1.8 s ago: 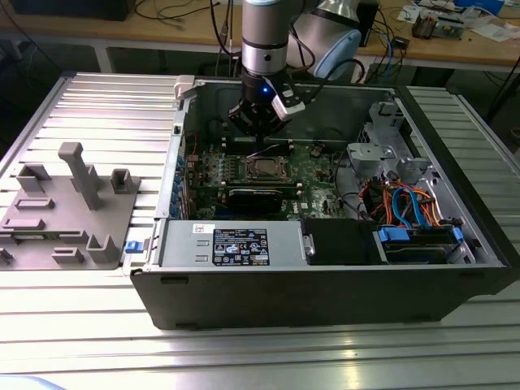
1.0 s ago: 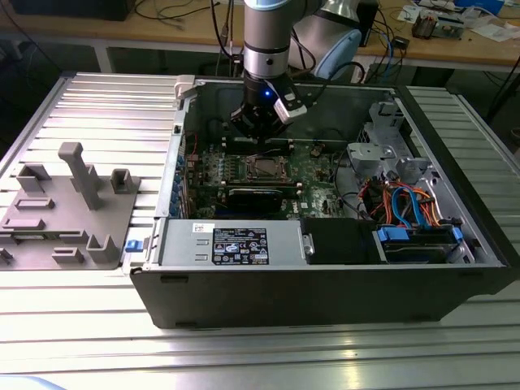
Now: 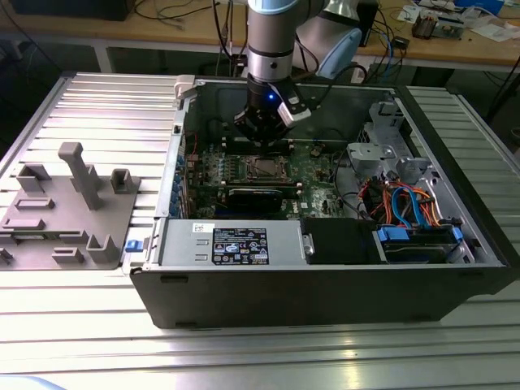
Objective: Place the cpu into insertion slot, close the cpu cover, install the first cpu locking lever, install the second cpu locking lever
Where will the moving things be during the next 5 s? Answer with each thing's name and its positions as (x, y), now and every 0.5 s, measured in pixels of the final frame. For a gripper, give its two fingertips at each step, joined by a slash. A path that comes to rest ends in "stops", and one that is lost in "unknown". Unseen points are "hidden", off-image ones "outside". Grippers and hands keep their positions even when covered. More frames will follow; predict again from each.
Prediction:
gripper: (263, 153)/(262, 153) (264, 154)/(264, 154) (264, 155)/(264, 155) (267, 155)/(267, 155) (269, 156)/(268, 156) (273, 156)/(272, 156) stops

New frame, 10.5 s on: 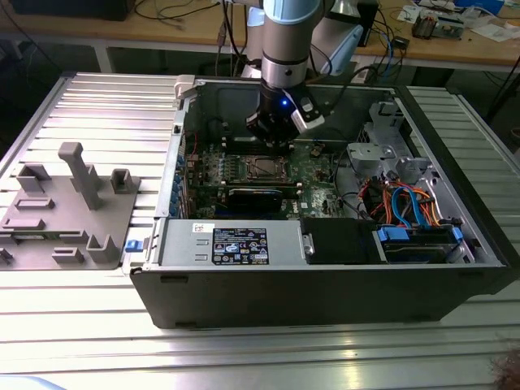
gripper: (274, 152)/(273, 152) (274, 155)/(274, 155) (274, 157)/(274, 157) (277, 163)/(276, 163) (277, 164)/(277, 164) (278, 160)/(277, 160) (278, 156)/(278, 156) stops

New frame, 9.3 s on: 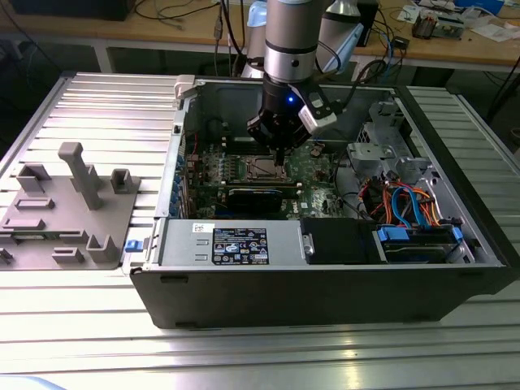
gripper: (278, 162)/(278, 162) (278, 163)/(278, 163) (278, 163)/(278, 164) (278, 164)/(278, 164) (278, 165)/(278, 165) (278, 167)/(278, 167) (279, 168)/(278, 168) (279, 169)/(278, 169) stops

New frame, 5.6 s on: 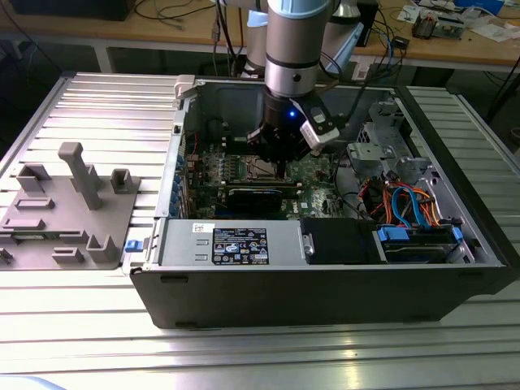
gripper: (279, 174)/(279, 174) (279, 175)/(279, 175) (279, 176)/(279, 176) (279, 177)/(279, 177) (279, 178)/(279, 178) (279, 178)/(279, 178) (279, 176)/(279, 176) (271, 171)/(271, 171) (266, 171)/(266, 171) stops

